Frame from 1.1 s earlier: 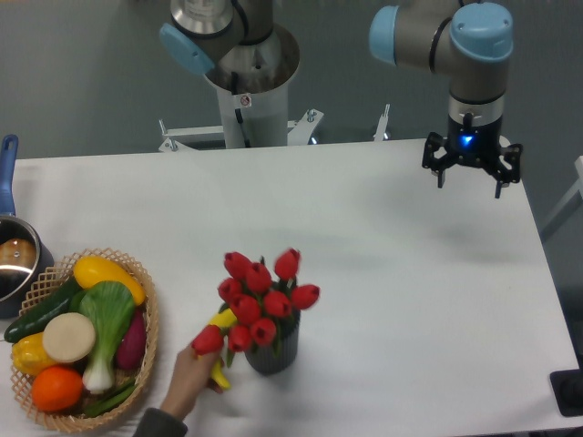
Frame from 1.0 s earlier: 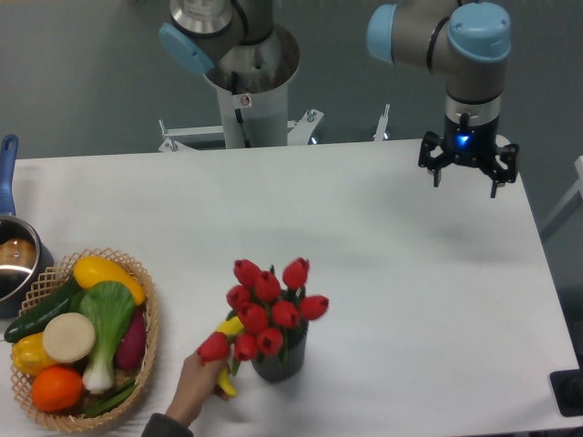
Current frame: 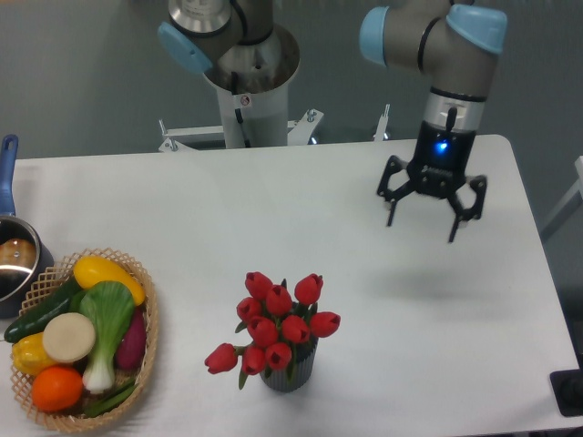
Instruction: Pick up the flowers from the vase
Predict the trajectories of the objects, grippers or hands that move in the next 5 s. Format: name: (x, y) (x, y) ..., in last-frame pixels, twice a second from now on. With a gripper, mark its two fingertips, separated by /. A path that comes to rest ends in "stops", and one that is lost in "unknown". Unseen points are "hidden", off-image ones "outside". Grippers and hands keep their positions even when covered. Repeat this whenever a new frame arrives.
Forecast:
red tulip bouquet: (277, 328) (277, 328) (277, 328) (276, 328) (275, 325) (274, 318) (269, 293) (279, 278) (286, 253) (317, 232) (402, 222)
dark ribbed vase: (288, 355) (288, 355) (288, 355) (288, 355) (286, 354) (282, 351) (285, 342) (285, 341) stops
gripper: (451, 236)/(394, 222) (389, 283)/(336, 253) (344, 317)/(297, 276) (327, 344)/(282, 299) (277, 341)/(271, 335) (276, 329)/(276, 329) (268, 305)/(268, 305) (277, 294)/(277, 294) (295, 275)/(295, 275) (284, 250)/(284, 250) (382, 239)/(382, 239)

